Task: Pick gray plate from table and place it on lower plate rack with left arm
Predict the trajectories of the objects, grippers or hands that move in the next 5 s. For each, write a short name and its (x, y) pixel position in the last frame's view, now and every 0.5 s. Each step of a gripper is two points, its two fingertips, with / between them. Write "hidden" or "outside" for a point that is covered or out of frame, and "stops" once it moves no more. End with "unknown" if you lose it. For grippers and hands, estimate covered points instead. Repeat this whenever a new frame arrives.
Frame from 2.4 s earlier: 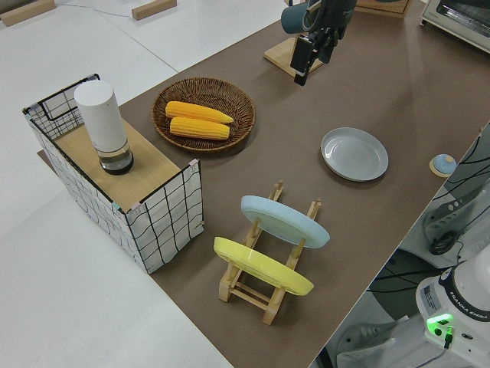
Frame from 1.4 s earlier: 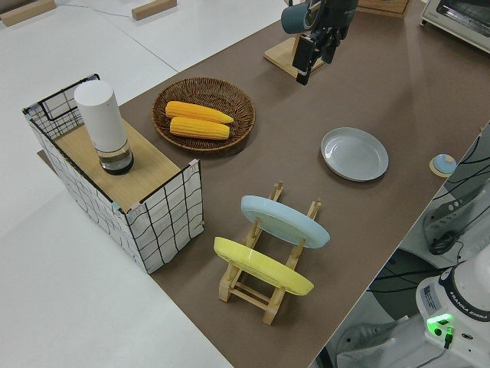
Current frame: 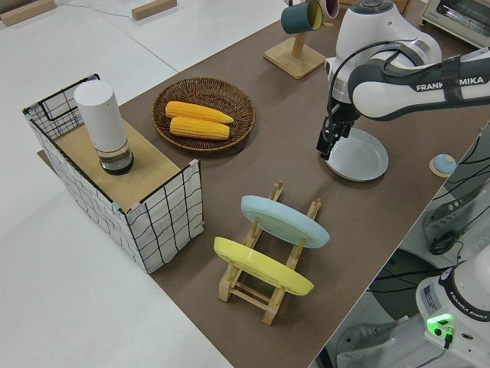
gray plate: (354, 154) (354, 154) (354, 154) (354, 154) (354, 154) (354, 154) (353, 154) (350, 153) (350, 147) (346, 142) (325, 152)
black robot gripper: (324, 158)/(344, 136) (329, 167)/(348, 145) (334, 176)/(351, 154) (335, 184)/(351, 162) (336, 185)/(347, 169) (340, 181)/(345, 173) (341, 177)/(343, 173) (336, 173)/(338, 169) (334, 162)/(336, 158) (329, 152)/(331, 148) (303, 153)/(307, 149)

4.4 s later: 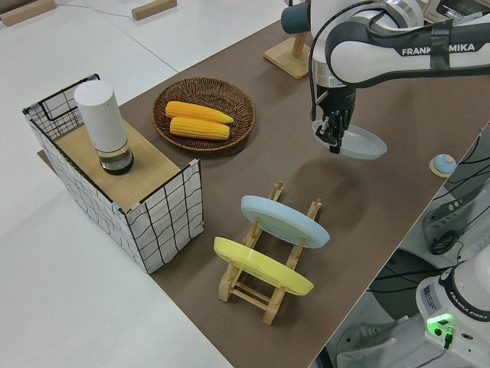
gray plate: (350, 140) (329, 150) (311, 160) (309, 167) (307, 174) (303, 179) (303, 183) (302, 186) stops
black robot gripper: (334, 152)/(336, 148) (308, 153)/(311, 149) (285, 154)/(289, 150) (278, 155)/(282, 151) (271, 157)/(276, 152) (266, 162)/(272, 157) (267, 166)/(272, 161) (266, 170)/(273, 164) (262, 168)/(278, 164) (254, 150)/(284, 154) (260, 127)/(295, 130)

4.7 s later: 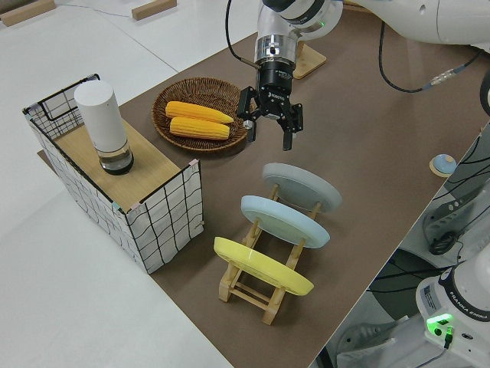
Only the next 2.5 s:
black robot gripper: (250, 141)/(287, 149) (268, 114)/(301, 113) (286, 87)/(315, 77) (304, 61)/(329, 43) (315, 55)/(339, 34) (323, 50)/(346, 28)

